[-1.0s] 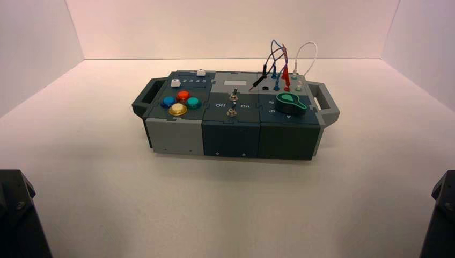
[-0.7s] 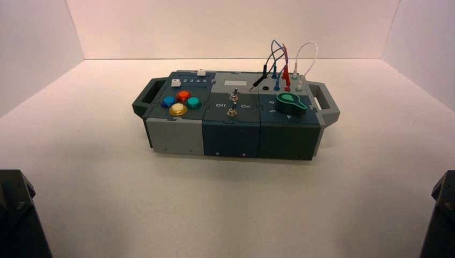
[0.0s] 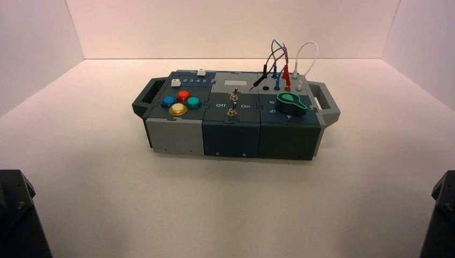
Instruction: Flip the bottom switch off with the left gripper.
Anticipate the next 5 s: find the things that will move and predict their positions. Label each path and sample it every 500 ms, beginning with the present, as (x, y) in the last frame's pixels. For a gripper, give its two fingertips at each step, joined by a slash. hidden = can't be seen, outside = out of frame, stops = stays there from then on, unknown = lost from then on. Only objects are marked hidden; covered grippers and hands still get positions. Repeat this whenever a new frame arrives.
left gripper: outside (116, 12)/(120, 9) (144, 21)/(149, 18) (146, 27)/(151, 23) (145, 36)/(151, 33) (146, 45)/(152, 41) (157, 51)/(163, 47) (192, 68)/(197, 66) (222, 83)/(227, 81) (238, 89)/(243, 87) (245, 99)/(250, 98)
right gripper: outside (379, 17)/(382, 20) (350, 47)/(353, 50) (330, 73)/(334, 75) (316, 92)/(319, 94) (314, 97)/(317, 97) stops

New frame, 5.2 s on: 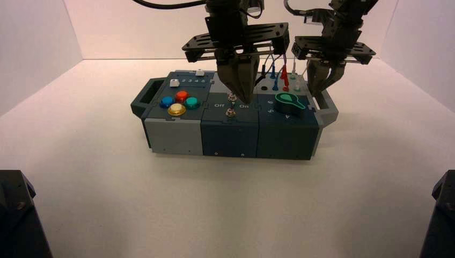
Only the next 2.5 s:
left gripper: (246, 104)/(250, 103) (246, 108)/(250, 107) (243, 110)/(248, 109) (237, 111)/(242, 110) (234, 110)/(238, 109) (230, 109)/(235, 109)

